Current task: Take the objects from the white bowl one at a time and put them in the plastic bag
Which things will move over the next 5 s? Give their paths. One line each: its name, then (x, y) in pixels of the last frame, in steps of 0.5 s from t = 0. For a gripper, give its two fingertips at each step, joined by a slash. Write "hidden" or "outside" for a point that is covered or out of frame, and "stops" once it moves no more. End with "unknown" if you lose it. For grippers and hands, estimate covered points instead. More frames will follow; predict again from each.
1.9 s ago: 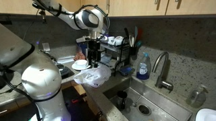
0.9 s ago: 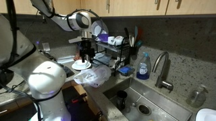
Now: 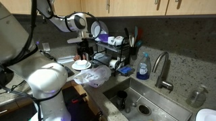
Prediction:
gripper: (91, 60)/(83, 60) (90, 60)/(82, 60) (90, 59)/(82, 59) (87, 58)/(80, 57) (85, 57)/(77, 57) (84, 58)/(77, 58) (84, 59)/(76, 58) (84, 60)/(77, 59) (84, 62)/(78, 60) (85, 62)/(79, 61) (84, 63)/(80, 62)

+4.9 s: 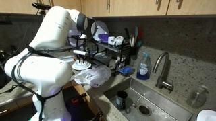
small dark object: hidden hidden hidden hidden hidden hidden (81, 61) (81, 59) (79, 56) (77, 59) (76, 61)
gripper: (83, 63)/(80, 62) (84, 64)/(79, 63) (82, 65)/(78, 64) (83, 65)/(78, 65) (84, 65)/(79, 65) (82, 66)/(80, 66) (81, 64)/(81, 64) (81, 58)/(80, 58) (79, 57)/(79, 57) (77, 58)/(76, 58) (74, 62)/(74, 62)

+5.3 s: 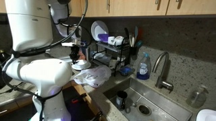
small dark object: (76, 63) (76, 63) (77, 63) (77, 65) (76, 67) (76, 70) (79, 74) (83, 78) (85, 79) (87, 78) (89, 78)
gripper: (74, 64)/(74, 64) (74, 64)/(74, 64) (76, 64)/(75, 64) (75, 66)/(75, 65) (73, 68)/(72, 68) (73, 71)/(73, 71) (77, 75)/(77, 75) (81, 79)/(81, 79) (84, 79)/(84, 79) (86, 79)/(86, 79) (88, 79)/(88, 78)

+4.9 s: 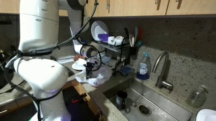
gripper: (87, 79)/(87, 79) (89, 78)/(89, 78) (90, 80)/(90, 79) (90, 79)/(88, 76) (86, 72)/(83, 68) (84, 67)/(80, 63) (83, 64)/(78, 61) (84, 63)/(77, 60) stops

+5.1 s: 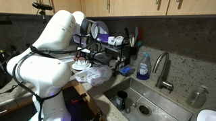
gripper: (85, 63)/(78, 61) (85, 63)/(78, 62) (85, 64)/(78, 63) (84, 64)/(80, 64) (82, 64)/(80, 64) (84, 64)/(78, 63) (83, 65)/(78, 65) (83, 65)/(78, 65) (84, 66)/(79, 66) (83, 66)/(78, 67) (81, 67)/(79, 67)

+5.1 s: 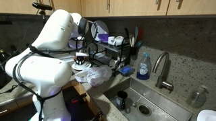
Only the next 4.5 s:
gripper: (81, 67)/(79, 67) (83, 64)/(77, 65) (84, 65)/(77, 66) (84, 65)/(77, 66) (83, 67)/(79, 67) (82, 67)/(80, 67) (82, 67)/(82, 67) (83, 64)/(83, 64) (83, 64)/(82, 64) (84, 64)/(80, 64)

